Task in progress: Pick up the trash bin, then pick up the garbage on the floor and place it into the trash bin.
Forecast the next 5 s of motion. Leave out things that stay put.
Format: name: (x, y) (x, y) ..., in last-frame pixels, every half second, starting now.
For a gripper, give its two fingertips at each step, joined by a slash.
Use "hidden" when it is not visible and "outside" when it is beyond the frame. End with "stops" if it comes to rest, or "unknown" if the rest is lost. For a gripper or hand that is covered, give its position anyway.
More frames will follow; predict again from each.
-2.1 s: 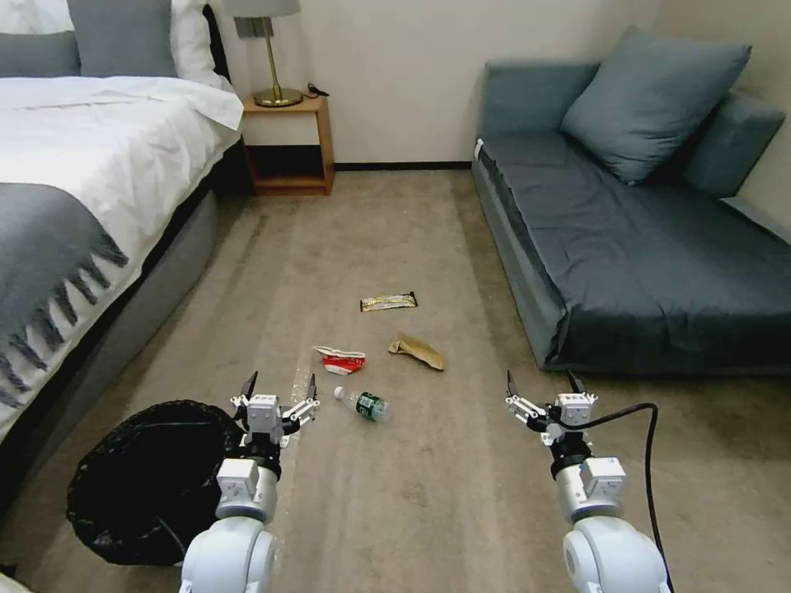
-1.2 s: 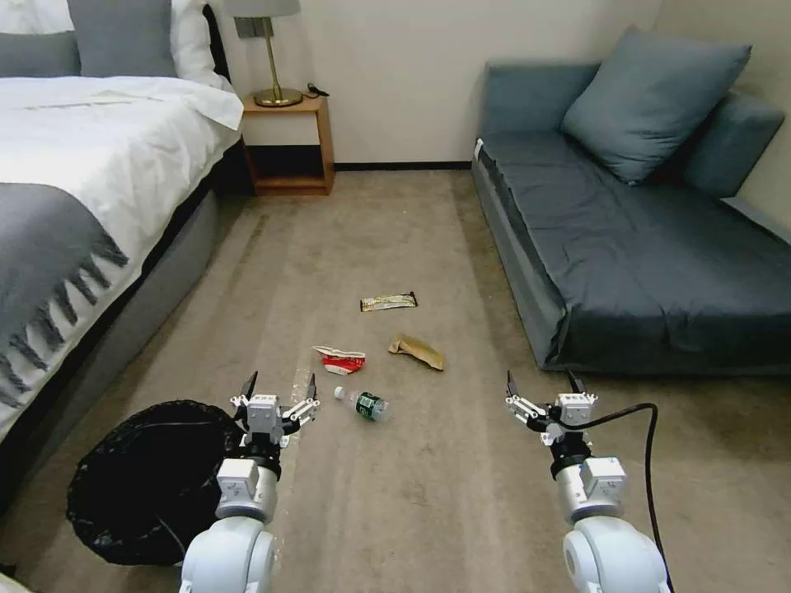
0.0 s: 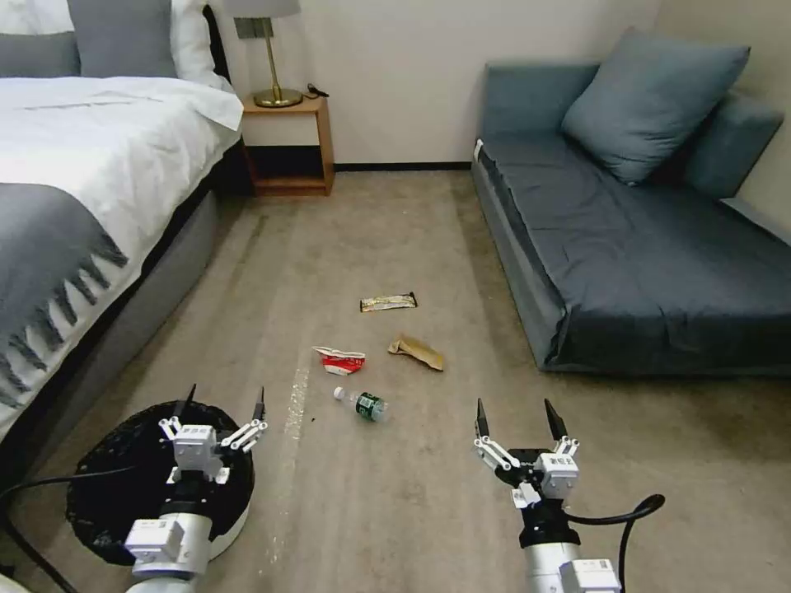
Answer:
trash bin with black liner: (161, 483) (161, 483) (161, 483) (161, 483) (161, 484) (163, 485) (165, 479) (148, 449) (140, 452) (143, 466) (146, 474)
plastic bottle with green label: (363, 404) (363, 404) (363, 404) (363, 404) (363, 404) (363, 404) (363, 404) (363, 404) (363, 404) (361, 414) (356, 455)
brown paper wrapper: (417, 352) (417, 352) (417, 352) (417, 352) (417, 352) (417, 352) (417, 352) (417, 352) (417, 352) (416, 360) (416, 389)
red and white wrapper: (341, 361) (341, 361) (341, 361) (341, 361) (341, 361) (341, 361) (341, 361) (341, 361) (341, 361) (339, 369) (332, 402)
yellow and silver wrapper: (388, 301) (388, 301) (388, 301) (388, 301) (388, 301) (388, 301) (388, 301) (388, 301) (388, 301) (387, 307) (385, 330)
robot's left gripper: (194, 388)/(261, 390) (126, 393)/(192, 384) (45, 420)/(115, 416) (81, 440)/(138, 437) (106, 454)/(155, 451) (114, 460)/(135, 458) (122, 456)/(128, 455) (93, 414)/(96, 414) (57, 437)/(60, 436) (73, 453)/(76, 452) (69, 457)/(72, 456)
robot's right gripper: (547, 404)/(481, 403) (548, 401)/(485, 398) (548, 395)/(487, 392) (555, 399)/(494, 394) (552, 398)/(490, 394) (549, 398)/(488, 394) (549, 401)/(488, 397) (549, 401)/(487, 399) (523, 399)/(461, 409) (504, 411)/(445, 425) (492, 410)/(435, 426)

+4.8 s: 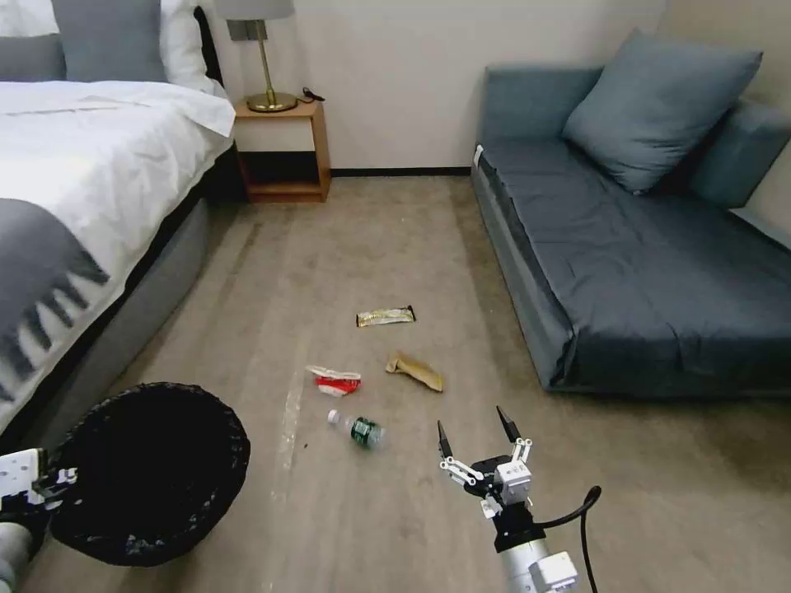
trash bin with black liner: (148, 474) (142, 473) (140, 482) (143, 491) (145, 501) (149, 506) (153, 505) (159, 504) (164, 503) (164, 500) (158, 498)
plastic bottle with green label: (358, 430) (353, 493) (353, 508) (353, 508) (353, 508) (353, 498) (353, 475) (281, 439) (184, 416) (154, 423) (168, 514)
brown paper wrapper: (415, 371) (418, 418) (419, 429) stops
red and white wrapper: (335, 382) (328, 431) (326, 442) stops
yellow and silver wrapper: (386, 316) (384, 350) (384, 358) stops
robot's left gripper: (74, 457)/(76, 456) (66, 459)/(69, 458) (65, 470)/(68, 469) (77, 490)/(80, 489) (73, 494)/(75, 493) (73, 492)/(76, 491) (78, 492)/(81, 491) (89, 490)/(91, 489) (89, 491)/(92, 490) (92, 485)/(95, 484) (85, 484)/(87, 483)
robot's right gripper: (497, 411)/(439, 425) (472, 418)/(417, 440) (419, 441)/(376, 474) (389, 476)/(360, 520) (378, 496)/(352, 535) (369, 504)/(358, 520) (372, 487)/(364, 497) (334, 421)/(323, 430) (191, 431)/(176, 446) (184, 430)/(162, 450) (205, 429)/(151, 480)

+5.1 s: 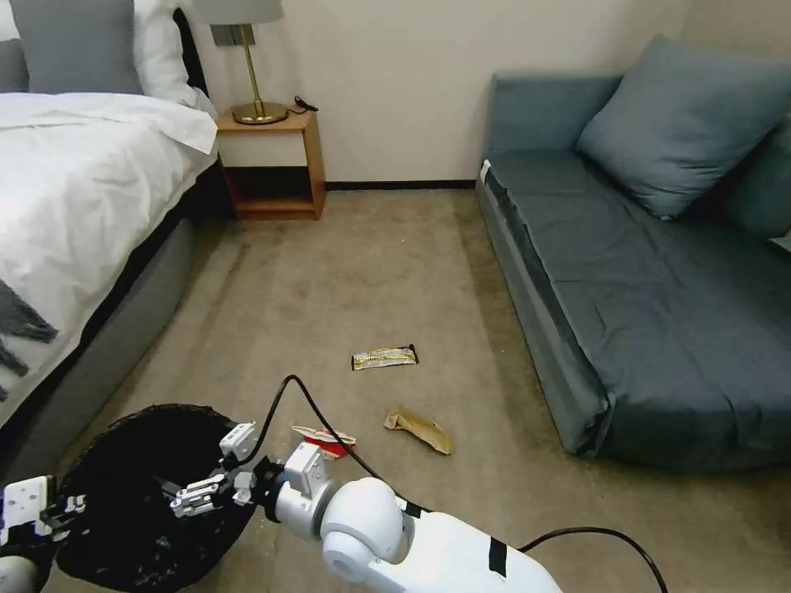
trash bin with black liner: (157, 498) (159, 499) (153, 500) (146, 501) (143, 504) (143, 508) (147, 508) (149, 507) (152, 506) stops
brown paper wrapper: (419, 429) (419, 429) (419, 445) (419, 462) (419, 475) (419, 483) (418, 485) (393, 458) (368, 431) (220, 423) (140, 425)
red and white wrapper: (326, 442) (326, 442) (323, 461) (319, 479) (317, 494) (316, 504) stops
yellow and silver wrapper: (384, 358) (384, 358) (383, 370) (382, 382) (382, 391) stops
robot's left gripper: (84, 483)/(87, 482) (83, 486)/(86, 485) (73, 490)/(76, 488) (65, 491)/(68, 490) (66, 492)/(69, 491) (64, 501)/(66, 500) (69, 499)/(72, 498) (71, 497)/(73, 496) (73, 495)/(76, 494) stops
robot's right gripper: (211, 427)/(154, 480) (299, 401)/(251, 447) (362, 427)/(318, 469) (378, 438)/(337, 478) (400, 444)/(364, 481) (438, 463)/(411, 496) (429, 470)/(415, 486) (423, 477)/(423, 477) (398, 431)/(398, 431) (245, 419)/(245, 419) (164, 423)/(164, 423)

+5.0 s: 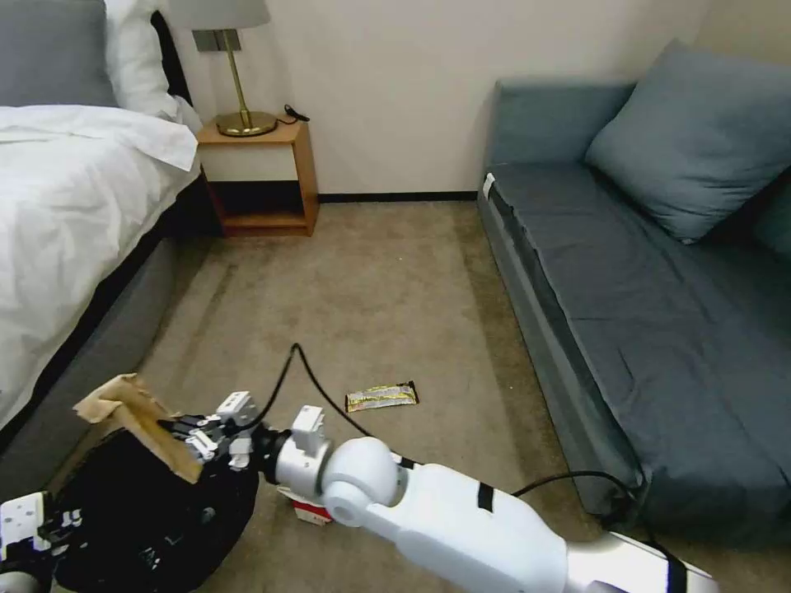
trash bin with black liner: (157, 505) (157, 505) (154, 503) (149, 505) (144, 510) (140, 515) (134, 485) (108, 476) (110, 475) stops
plastic bottle with green label: (173, 539) (174, 540) (171, 538) (166, 540) (161, 545) (156, 551) (151, 518) (125, 508) (129, 507) (130, 507) (136, 509)
brown paper wrapper: (140, 425) (110, 437) (171, 498) (176, 496) (173, 501) (171, 505) (167, 473) (144, 463) (146, 460) (147, 461) (152, 463)
red and white wrapper: (316, 504) hidden hidden (316, 504) (316, 504) (316, 504) (316, 504) (316, 504) (316, 504) (315, 504) (318, 488)
robot's left gripper: (77, 498)/(80, 497) (79, 499)/(82, 498) (80, 495)/(83, 494) (67, 498)/(70, 497) (54, 503)/(56, 502) (61, 508)/(64, 507) (53, 476)/(56, 475) (17, 462)/(20, 461) (20, 459)/(23, 458) (21, 461)/(24, 460) (28, 461)/(31, 461)
robot's right gripper: (164, 423)/(164, 423) (137, 433)/(132, 438) (169, 427)/(134, 463) (247, 403)/(200, 454) (351, 427)/(323, 472) (358, 452)/(333, 496) (354, 463)/(332, 507) (341, 490)/(320, 538) (340, 484)/(321, 523) (330, 494)/(324, 509) (330, 491)/(330, 491)

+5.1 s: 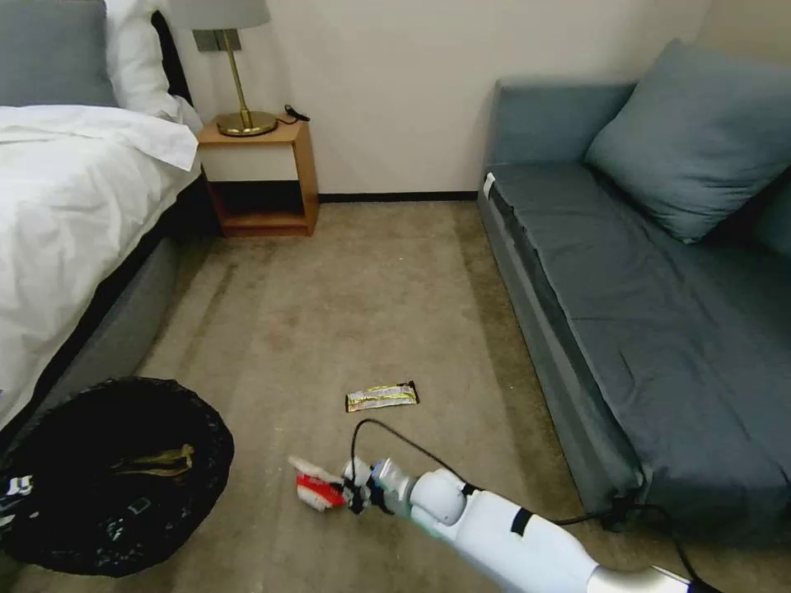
trash bin with black liner: (116, 477) (134, 476) (138, 477) (143, 477) (148, 478) (153, 479) (156, 481) (154, 479) (153, 478) stops
plastic bottle with green label: (137, 509) (152, 508) (158, 509) hidden hidden hidden hidden hidden hidden hidden hidden
brown paper wrapper: (153, 463) (167, 463) (172, 464) (176, 465) (180, 466) (183, 467) (187, 470) (186, 468) (185, 467) stops
red and white wrapper: (319, 485) (296, 386) (153, 414) (152, 448) (161, 482) (170, 512) (174, 515) (174, 512) (172, 511) stops
yellow and silver wrapper: (382, 397) (382, 397) (382, 397) (382, 397) (382, 397) (382, 397) (382, 397) (382, 407) (379, 452) (378, 479) (378, 486)
robot's left gripper: (31, 461)/(34, 460) (52, 464)/(55, 463) (57, 464)/(60, 463) (64, 463)/(67, 462) (68, 460)/(70, 459) (74, 464)/(77, 463) (77, 474)/(79, 473) (76, 468)/(79, 467) (74, 468)/(77, 467) (73, 471)/(76, 470) (67, 470)/(69, 469)
robot's right gripper: (334, 481)/(333, 481) (315, 394)/(314, 394) (181, 421)/(180, 421) (145, 430)/(144, 430) (176, 414)/(144, 445) (301, 366)/(256, 405) (407, 363)/(364, 395) (411, 390)/(369, 422) (408, 402)/(368, 435) (399, 429)/(368, 466) (387, 458)/(367, 501)

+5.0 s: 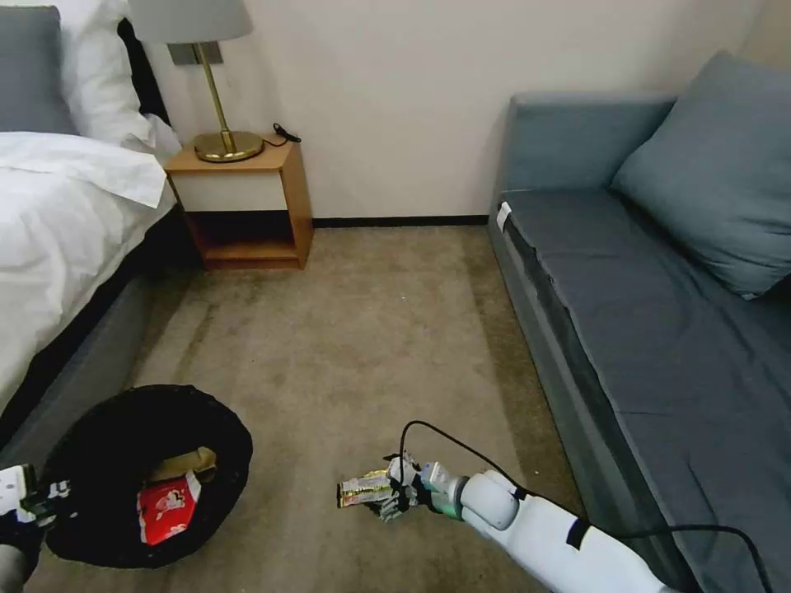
trash bin with black liner: (147, 477) (157, 468) (157, 469) (156, 471) (151, 475) (152, 478) (157, 477) (163, 475) (168, 473) (170, 471) (173, 467)
brown paper wrapper: (179, 466) (189, 456) (188, 457) (187, 459) (184, 464) (184, 467) (189, 467) hidden hidden hidden (201, 462)
red and white wrapper: (168, 509) (178, 500) (177, 502) (174, 504) (172, 508) (174, 511) (179, 509) (185, 507) (189, 505) (192, 503) (196, 499)
yellow and silver wrapper: (378, 487) (378, 487) (378, 484) (373, 485) (362, 445) (286, 417) (170, 416) (133, 418) (153, 426) (181, 440) (184, 441)
robot's left gripper: (67, 469)/(70, 468) (77, 456)/(80, 455) (76, 457)/(79, 456) (75, 459)/(78, 458) (69, 467)/(72, 466) (77, 471)/(80, 470) (82, 470)/(85, 468) (90, 465)/(93, 464) (90, 463)/(93, 462) (92, 463)/(95, 462) (98, 466)/(100, 465)
robot's right gripper: (386, 459)/(366, 503) (390, 463)/(373, 506) (396, 463)/(382, 499) (387, 478)/(382, 491) (383, 463)/(382, 463) (345, 397)/(344, 397) (196, 424)/(195, 424) (162, 439)/(160, 441) (184, 423)/(151, 451) (215, 404)/(162, 453) (359, 347)/(313, 379)

